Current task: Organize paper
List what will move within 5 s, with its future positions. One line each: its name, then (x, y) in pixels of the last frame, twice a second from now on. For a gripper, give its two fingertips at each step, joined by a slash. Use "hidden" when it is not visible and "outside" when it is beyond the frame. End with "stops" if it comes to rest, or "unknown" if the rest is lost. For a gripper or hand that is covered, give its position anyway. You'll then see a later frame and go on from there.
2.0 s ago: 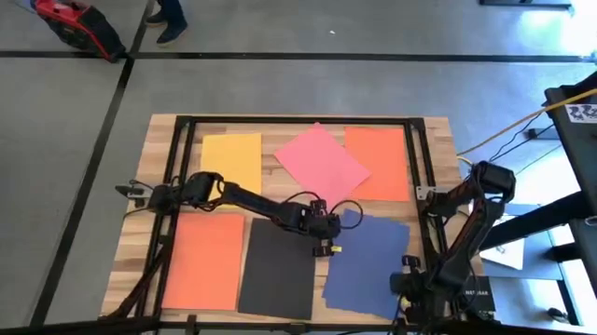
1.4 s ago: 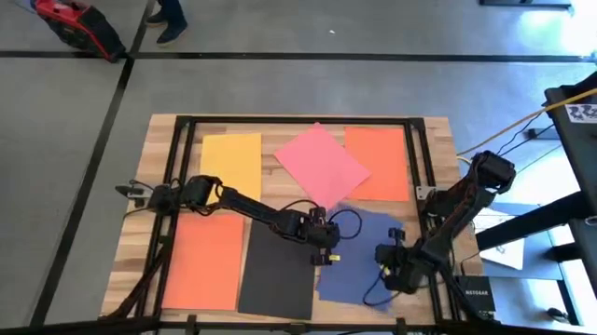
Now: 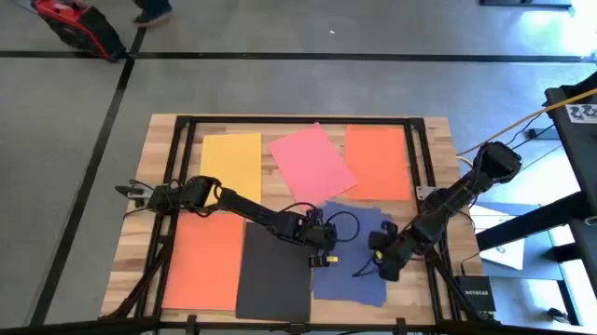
left gripper: (323, 262)/(323, 240) (319, 254)/(320, 242) (316, 246)/(318, 241) (318, 241)/(319, 237) (319, 241)/(320, 236) (317, 237)/(318, 233) stops
right gripper: (375, 258)/(380, 249) (383, 258)/(386, 252) (387, 254)/(390, 250) (386, 249)/(389, 245) stops

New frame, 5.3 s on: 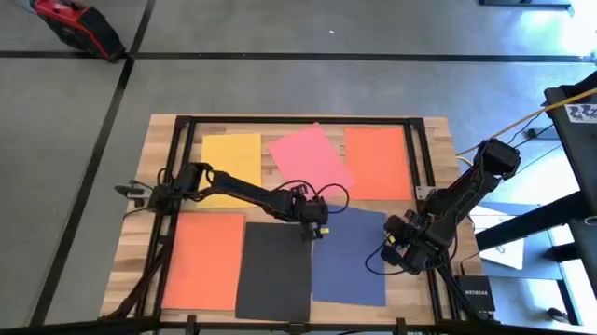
left gripper: (316, 234)/(317, 230) (317, 234)/(318, 229) (317, 231)/(318, 226) (318, 231)/(319, 226) (318, 236)/(319, 231) (321, 239)/(322, 234) (323, 241)/(324, 236) (320, 256)/(321, 251) (321, 262)/(323, 257) (324, 262)/(326, 258) (320, 272)/(322, 267)
right gripper: (383, 248)/(386, 244) (383, 248)/(386, 244) (382, 248)/(385, 244) (382, 249)/(384, 245) (384, 256)/(387, 251) (385, 260)/(388, 256) (384, 263)/(387, 258) (385, 266)/(388, 261) (386, 268)/(389, 264) (390, 273)/(393, 268) (394, 287)/(396, 282)

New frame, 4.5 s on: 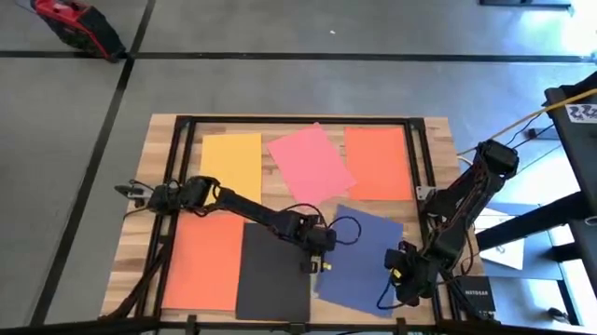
left gripper: (324, 262)/(326, 258) (320, 272)/(322, 267) (323, 272)/(325, 267) (324, 272)/(325, 268) (323, 273)/(325, 268) (323, 274)/(325, 269) (322, 274)/(324, 269) (322, 274)/(324, 269) (323, 270)/(325, 265) (322, 269)/(324, 264) (317, 278)/(319, 274)
right gripper: (390, 273)/(393, 268) (394, 287)/(396, 282) (393, 288)/(395, 283) (390, 285)/(391, 281) stops

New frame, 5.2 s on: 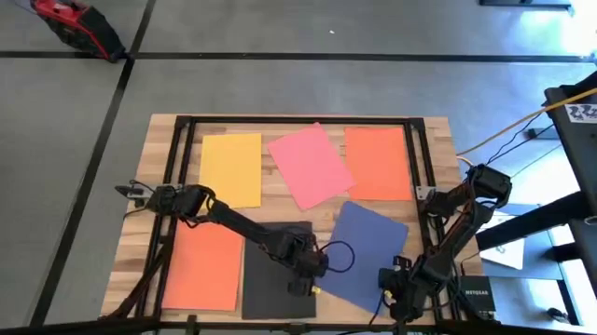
left gripper: (315, 282)/(317, 277) (313, 281)/(315, 276) (318, 281)/(320, 276) (321, 282)/(322, 277) (321, 282)/(323, 277) (327, 280)/(329, 268) (338, 276)/(338, 252) (348, 281)/(351, 261) (335, 271)/(338, 261) (320, 260)/(323, 257) (319, 256)/(322, 253)
right gripper: (386, 287)/(388, 282) (386, 287)/(388, 282) (386, 287)/(388, 282) (387, 287)/(389, 282) (389, 289)/(391, 284) (388, 291)/(389, 280) (385, 293)/(385, 273) (375, 288)/(377, 275) (367, 281)/(370, 273) (362, 273)/(365, 269) (362, 272)/(365, 268)

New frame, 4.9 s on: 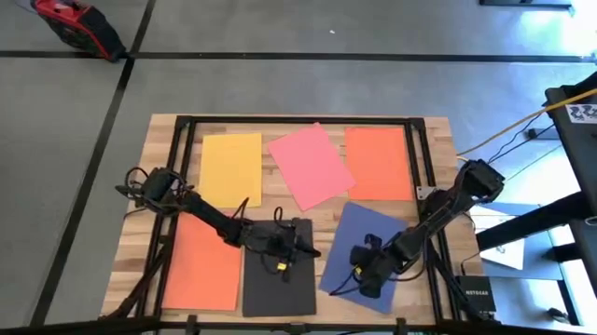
stack of blue paper: (364, 257) (372, 272) (374, 271) (376, 269) (378, 266) (385, 257) (386, 253) stops
left gripper: (319, 256)/(322, 253) (319, 256)/(322, 253) (319, 256)/(321, 253) (318, 256)/(321, 253) (318, 256)/(321, 253) (316, 254)/(318, 251) (310, 228)/(312, 224) (305, 214)/(306, 210) (302, 212)/(303, 209) (299, 211)/(300, 207) (300, 207)/(301, 203)
right gripper: (361, 269)/(364, 265) (368, 282)/(370, 278) (370, 281)/(372, 277) (372, 280)/(375, 276) (374, 277)/(377, 273) (380, 269)/(383, 265) (377, 265)/(380, 261) (375, 263)/(377, 259) stops

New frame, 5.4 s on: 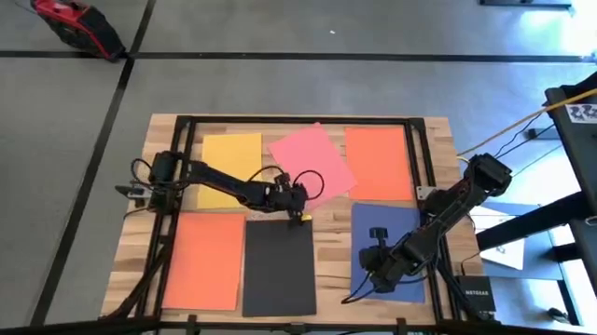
pink paper: (312, 167) (305, 168) (299, 169) (299, 169) (298, 170) (297, 172) (296, 175) stops
left gripper: (301, 204)/(302, 200) (292, 204)/(293, 200) (285, 202)/(285, 198) (281, 192)/(280, 188) (278, 189)/(277, 185) (278, 188)/(277, 184) (278, 186)/(277, 182) (278, 184)/(277, 181) (292, 182)/(290, 178) (302, 187)/(300, 184) (307, 196)/(306, 194)
right gripper: (371, 260)/(374, 256) (370, 258)/(373, 254) (365, 250)/(367, 246) (345, 216)/(347, 213) (338, 197)/(340, 194) (337, 197)/(339, 193) (335, 202)/(336, 198) (333, 207)/(334, 203) (325, 202)/(326, 198) (321, 188)/(322, 184) (322, 175)/(323, 171)

